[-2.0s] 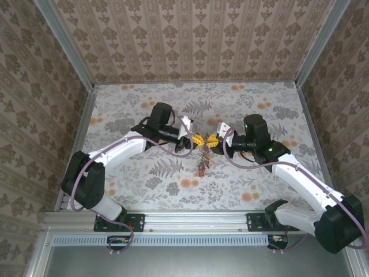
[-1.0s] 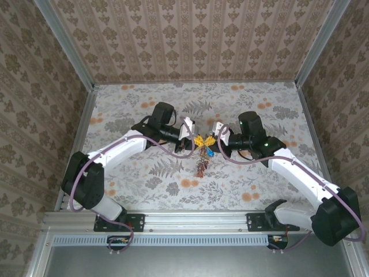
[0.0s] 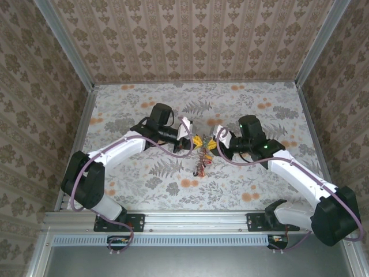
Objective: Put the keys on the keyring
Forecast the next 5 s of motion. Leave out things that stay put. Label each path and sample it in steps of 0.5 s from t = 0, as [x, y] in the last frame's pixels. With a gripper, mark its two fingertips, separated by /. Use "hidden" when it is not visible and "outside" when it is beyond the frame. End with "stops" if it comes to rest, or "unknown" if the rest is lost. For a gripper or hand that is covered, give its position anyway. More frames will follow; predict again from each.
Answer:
robot's right gripper: [207, 148]/[208, 145] [209, 145]/[210, 141] [206, 142]/[207, 139] [205, 141]/[206, 141] [205, 144]/[205, 143] [210, 142]/[213, 137] [207, 147]/[209, 142] [206, 145]/[207, 144] [206, 145]/[206, 145] [206, 147]/[206, 146] [205, 145]/[205, 143]

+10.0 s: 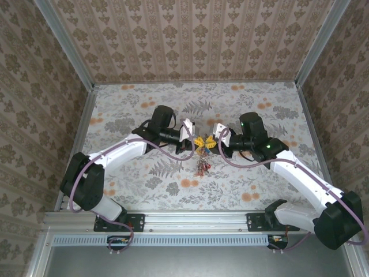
large metal keyring with tagged keys: [202, 157] [203, 157] [203, 157] [203, 157] [202, 155] [201, 153] [201, 153] [206, 156] [204, 157] [199, 156] [192, 157]
robot's left gripper: [203, 145]/[203, 145] [203, 146]/[203, 146] [203, 145]/[203, 145] [205, 146]/[205, 146] [205, 145]/[205, 145] [205, 141]/[205, 141] [205, 140]/[205, 140] [203, 144]/[203, 144] [203, 144]/[203, 144] [199, 144]/[199, 144] [183, 139]/[183, 139]
robot's right gripper: [206, 146]/[207, 141] [206, 147]/[207, 143] [205, 146]/[206, 145] [207, 146]/[207, 146] [207, 147]/[208, 143] [206, 146]/[208, 140] [206, 144]/[207, 141] [210, 143]/[210, 142] [210, 145]/[212, 141] [215, 143]/[218, 137] [215, 142]/[218, 137]

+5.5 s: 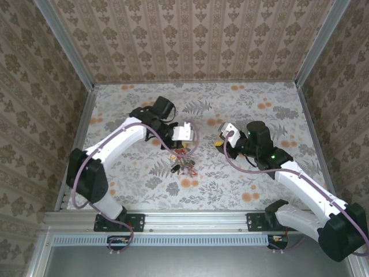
large metal keyring with tagged keys: [184, 159] [192, 161] [201, 163] [206, 165] stops
robot's left gripper: [184, 146]/[184, 146] [202, 153]/[202, 153] [216, 156]/[216, 156] [221, 160]/[221, 162] [208, 136]/[210, 143] [144, 110]/[162, 120] [108, 124]/[129, 125] [116, 126]/[135, 129] [116, 129]/[135, 133] [120, 127]/[139, 132] [116, 132]/[136, 134]
robot's right gripper: [215, 143]/[218, 137] [221, 143]/[225, 137] [229, 140]/[235, 135] [250, 135]/[260, 134] [249, 133]/[263, 132] [245, 133]/[262, 131] [244, 134]/[263, 132] [247, 127]/[267, 127] stops

